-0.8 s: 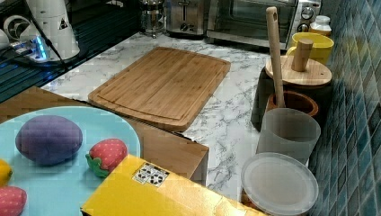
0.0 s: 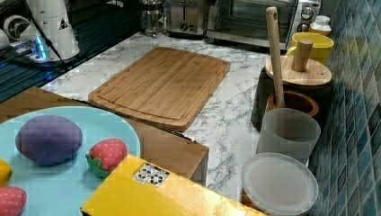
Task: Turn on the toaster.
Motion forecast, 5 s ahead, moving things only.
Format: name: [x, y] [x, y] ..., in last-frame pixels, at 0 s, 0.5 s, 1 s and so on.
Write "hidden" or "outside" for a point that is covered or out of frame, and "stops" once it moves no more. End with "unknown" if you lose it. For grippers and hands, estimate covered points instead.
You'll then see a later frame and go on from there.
black toaster lever: [183, 4] [183, 4] [183, 4] [183, 4] [183, 4] [183, 4] [183, 4] [183, 4] [183, 8] [183, 12] [183, 15]

